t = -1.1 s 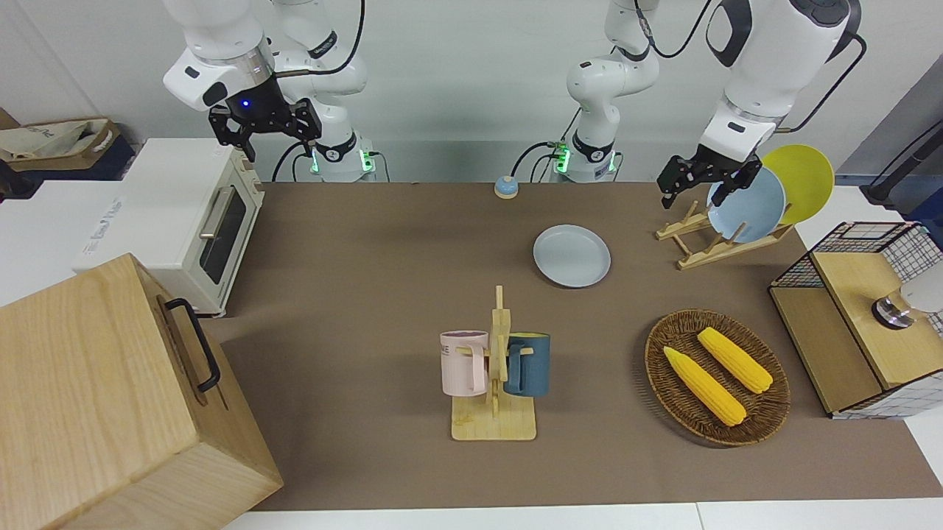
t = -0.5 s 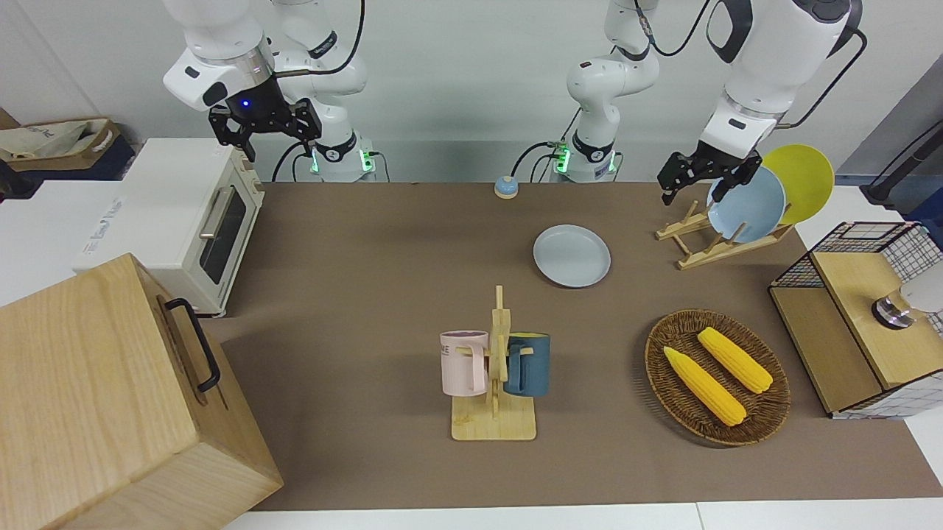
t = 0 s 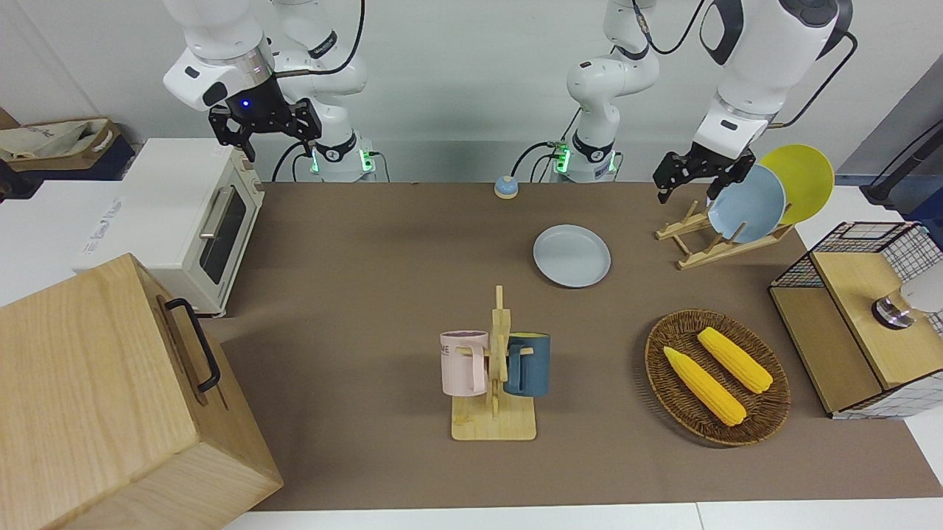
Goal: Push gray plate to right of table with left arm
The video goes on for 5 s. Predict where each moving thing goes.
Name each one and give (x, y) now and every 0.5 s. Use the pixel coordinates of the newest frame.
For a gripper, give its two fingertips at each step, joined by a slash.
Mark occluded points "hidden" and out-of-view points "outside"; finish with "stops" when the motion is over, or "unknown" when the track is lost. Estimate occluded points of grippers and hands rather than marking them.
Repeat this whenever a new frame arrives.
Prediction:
gray plate: (572, 255) (572, 255) (572, 255) (572, 255) (572, 255) (573, 255) (575, 255) (570, 256) (539, 260) (492, 263) (451, 265)
right gripper: (662, 202)/(712, 199) (638, 211)/(681, 207) (619, 225)/(659, 221) (603, 238)/(641, 235) (596, 249)/(628, 247) (601, 255)/(615, 253) (606, 255)/(609, 253) (601, 255)/(604, 253) (569, 256)/(572, 255) (521, 256)/(525, 255) (480, 255)/(484, 253)

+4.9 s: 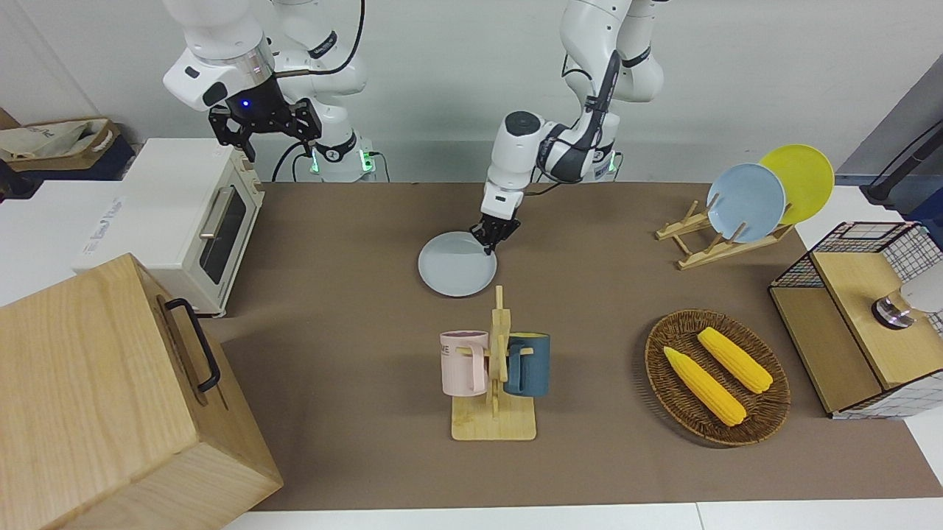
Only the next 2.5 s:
gray plate: (457, 264) (433, 267) stops
right gripper: (486, 255)/(491, 253) (463, 256)/(467, 253) (451, 259)/(477, 251) (469, 259)/(506, 249) (525, 248)/(568, 242) (589, 235)/(638, 233)

